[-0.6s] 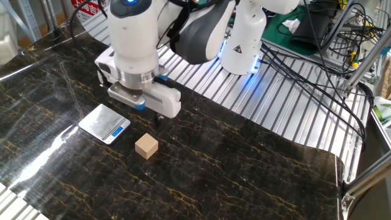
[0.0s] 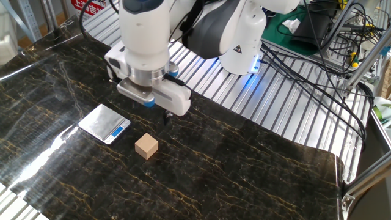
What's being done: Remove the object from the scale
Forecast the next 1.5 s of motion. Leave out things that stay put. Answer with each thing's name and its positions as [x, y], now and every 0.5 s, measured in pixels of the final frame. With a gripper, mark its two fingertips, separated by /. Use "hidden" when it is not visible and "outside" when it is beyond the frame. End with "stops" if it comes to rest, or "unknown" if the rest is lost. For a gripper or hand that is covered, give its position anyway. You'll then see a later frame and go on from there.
gripper: [137, 108]/[164, 122] [137, 108]/[164, 122] [137, 108]/[164, 122] [149, 114]/[153, 115]

